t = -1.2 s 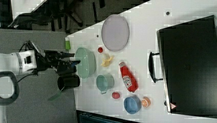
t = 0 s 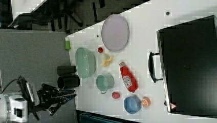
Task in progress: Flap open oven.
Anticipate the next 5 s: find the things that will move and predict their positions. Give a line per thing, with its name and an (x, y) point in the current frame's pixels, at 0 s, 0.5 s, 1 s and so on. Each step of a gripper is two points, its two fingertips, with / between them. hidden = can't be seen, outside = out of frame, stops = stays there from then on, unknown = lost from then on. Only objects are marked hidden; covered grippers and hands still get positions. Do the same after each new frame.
oven door with black handle: (161, 67) (161, 67) (161, 67) (161, 67) (161, 67) (161, 67) (160, 67) (158, 66) (156, 66) stops
robot gripper: (76, 95)/(75, 91) (97, 91)/(95, 87) (117, 87)/(114, 84) (132, 81)/(130, 78) (146, 74)/(144, 72) (159, 68)/(159, 66) (160, 68)/(160, 66) (157, 69)/(157, 67) (151, 70)/(151, 68) (147, 70)/(147, 68) (148, 69)/(148, 67)

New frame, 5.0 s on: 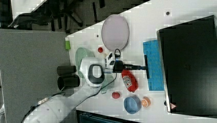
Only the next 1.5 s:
robot gripper: (148, 69)/(148, 67) (110, 61)/(109, 59) (89, 67)/(87, 63) (75, 76)/(74, 71)

